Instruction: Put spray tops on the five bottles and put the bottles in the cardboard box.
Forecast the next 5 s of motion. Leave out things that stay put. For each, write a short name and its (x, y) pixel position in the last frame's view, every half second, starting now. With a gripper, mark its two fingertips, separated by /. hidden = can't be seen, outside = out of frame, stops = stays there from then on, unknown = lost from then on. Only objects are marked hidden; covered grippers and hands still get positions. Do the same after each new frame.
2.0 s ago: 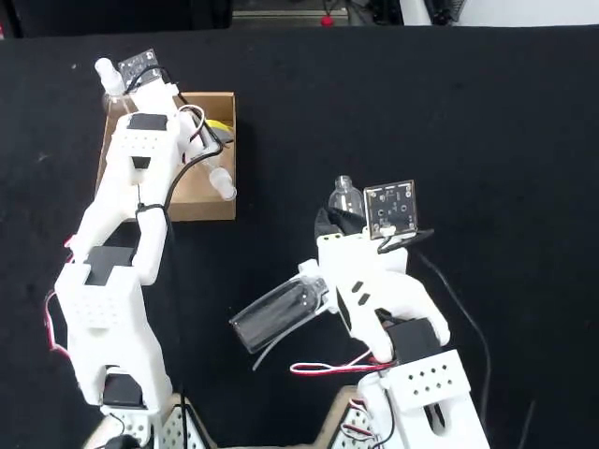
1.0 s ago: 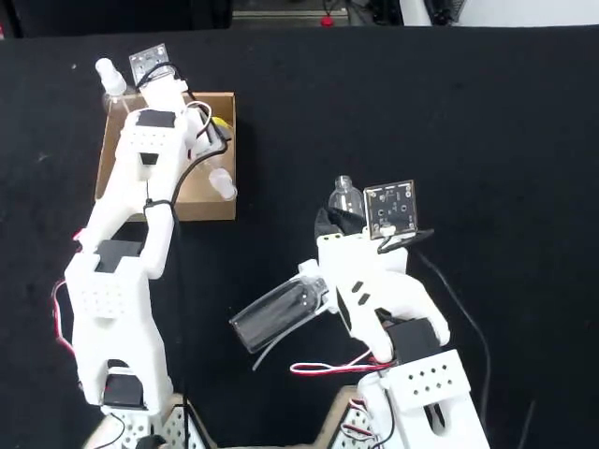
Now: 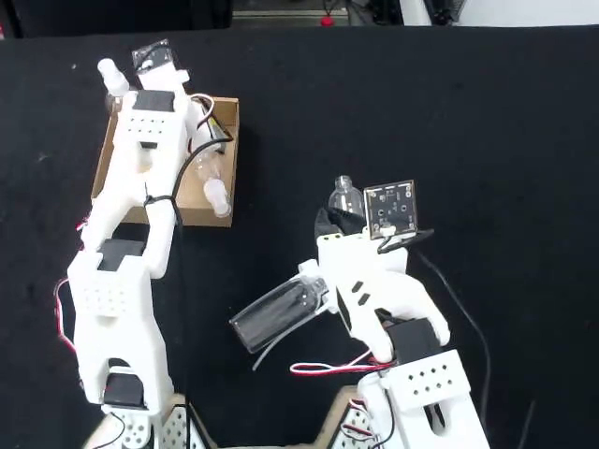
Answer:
clear plastic bottle: (204, 152) (201, 148) (205, 147) (217, 161) (238, 181) (262, 200) (245, 223) (163, 250) (81, 277) (17, 300) (27, 306)
white spray top with tube: (213, 185) (211, 183) (211, 184) (213, 203) (189, 243) (147, 288) stops
left gripper: (185, 145)/(225, 133) (181, 138)/(221, 126) (185, 128)/(226, 120) (202, 132)/(245, 135) (231, 149)/(272, 162) (263, 166)/(299, 190) (249, 185)/(283, 210) (160, 227)/(195, 242) (71, 268)/(108, 273) (0, 301)/(38, 298) outside
right gripper: (321, 209)/(330, 207) (321, 209)/(330, 207) (321, 209)/(330, 207) (327, 208)/(336, 206) (336, 207)/(345, 204) (346, 205)/(355, 202) (346, 205)/(355, 202) (346, 205)/(355, 202) (346, 205)/(355, 202) (344, 205)/(352, 203) (331, 209)/(340, 207)

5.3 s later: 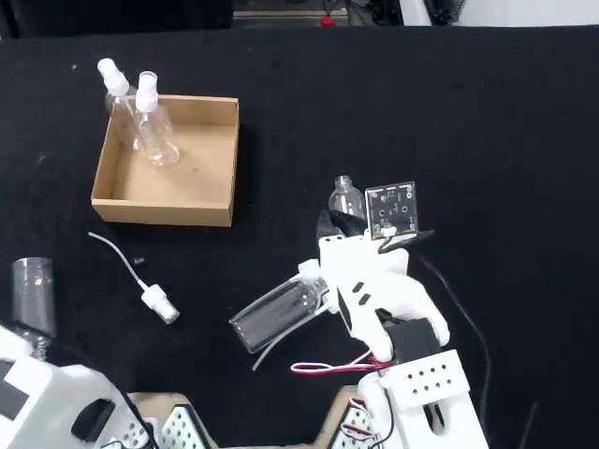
clear plastic bottle: (34, 309) (64, 302) (85, 298) (81, 298) (70, 293) (59, 287) (49, 278) (40, 265) (31, 253) (23, 263) (15, 273)
left gripper: outside outside (0, 323)/(34, 324) (42, 305)/(94, 300) (36, 299)/(84, 305) (30, 294)/(75, 310) outside outside outside outside (0, 281)/(43, 251)

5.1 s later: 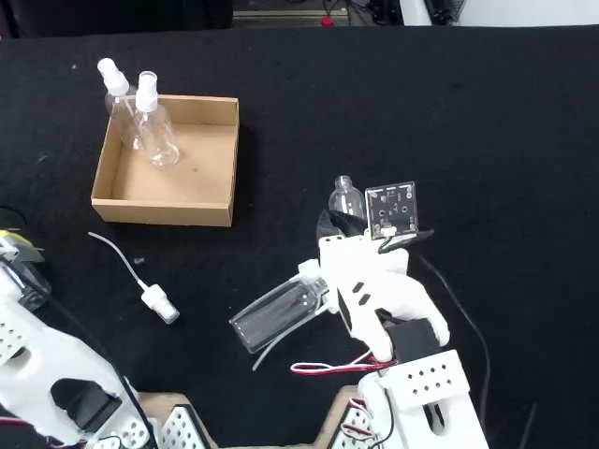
clear plastic bottle: (13, 275) (17, 287) (25, 297) (31, 294) (25, 284) (21, 286) (19, 287) (19, 289) (13, 292) (16, 300) (17, 303)
left gripper: (0, 281)/(43, 251) (4, 290)/(51, 266) (14, 303)/(75, 311) (16, 286)/(68, 292) (14, 272)/(71, 277) (14, 270)/(70, 287) (15, 268)/(66, 293) (16, 268)/(65, 297) (12, 268)/(62, 302) (13, 274)/(60, 310) (15, 276)/(59, 313)

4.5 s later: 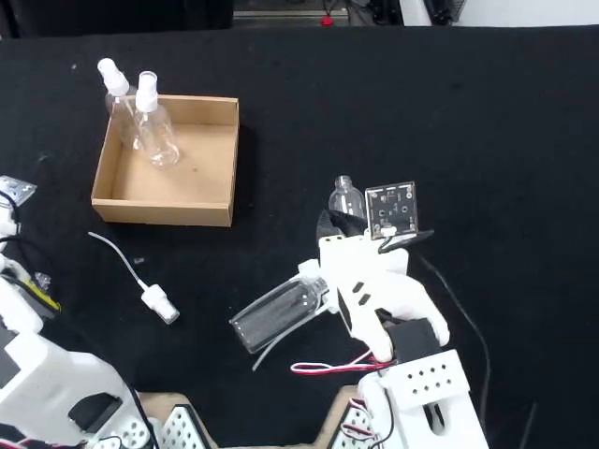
clear plastic bottle: (16, 300) (17, 303) (22, 307) (15, 308) (13, 305) (34, 311) (31, 318) (19, 323) (19, 323) (20, 321) (64, 285)
white spray top with tube: (147, 288) (147, 288) (147, 288) (147, 288) (147, 288) (147, 288) (147, 288) (147, 288) (146, 288) hidden (397, 194)
left gripper: (13, 274)/(60, 310) (15, 276)/(59, 313) (21, 280)/(64, 321) (17, 282)/(54, 324) (3, 300)/(37, 295) (4, 305)/(40, 281) (3, 308)/(37, 285) (0, 311)/(26, 292) (0, 311)/(26, 292) (0, 309)/(28, 288) (41, 264)/(87, 250)
right gripper: (324, 210)/(332, 210) (324, 210)/(332, 210) (324, 210)/(332, 210) (324, 210)/(332, 210) (288, 222)/(297, 219) (218, 267)/(226, 261) (164, 308)/(181, 287) (152, 318)/(176, 293) (152, 314)/(171, 296) (191, 289)/(209, 274) (361, 238)/(381, 227)

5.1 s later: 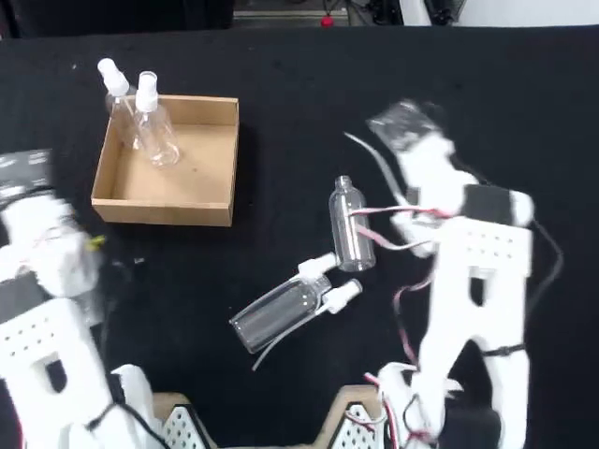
clear plastic bottle: (75, 276) (147, 257) (150, 268) (150, 271) stops
white spray top with tube: (397, 194) (465, 236) (465, 236) (462, 239) (463, 238) (462, 238) (442, 241) (436, 254) (435, 267) (440, 266) (450, 263)
left gripper: (51, 253)/(101, 240) (125, 228)/(177, 225) (128, 240)/(181, 239) (129, 246)/(183, 244) stops
right gripper: (400, 227)/(420, 218) (461, 262)/(482, 263) (459, 260)/(479, 262) (455, 260)/(475, 260) (460, 266)/(476, 253) (459, 268)/(474, 254) (437, 273)/(452, 254) (440, 278)/(458, 248) (452, 271)/(480, 241) (457, 263)/(483, 236) (455, 267)/(466, 242)

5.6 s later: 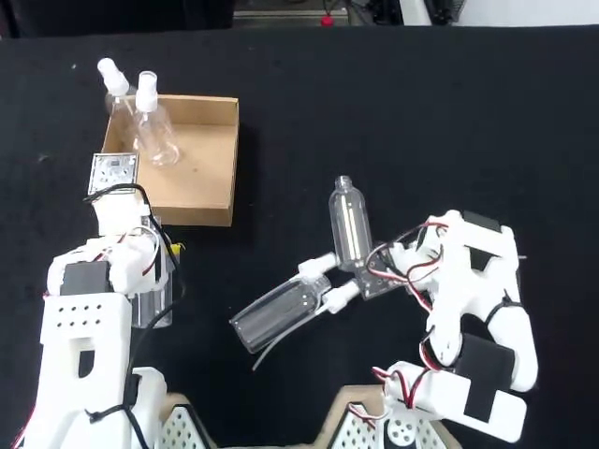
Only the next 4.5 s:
clear plastic bottle: (150, 274) (150, 274) (150, 275) (145, 246) (153, 203) (204, 194) (207, 200) stops
white spray top with tube: (463, 260) hidden hidden hidden (408, 115) (326, 72) (266, 58) (250, 66) (281, 116) (314, 178)
left gripper: (130, 248)/(183, 246) (130, 248)/(183, 246) (131, 249)/(183, 248) (125, 222)/(179, 223) (134, 181)/(189, 186) (186, 172)/(237, 186) (188, 181)/(237, 194) stops
right gripper: (451, 272)/(445, 250) (455, 249)/(469, 236) (483, 219)/(503, 217) (466, 148)/(488, 150) (406, 62)/(432, 61) (317, 28)/(348, 28) (250, 11)/(285, 14) (231, 21)/(268, 21) (263, 77)/(308, 72) (300, 145)/(354, 134)

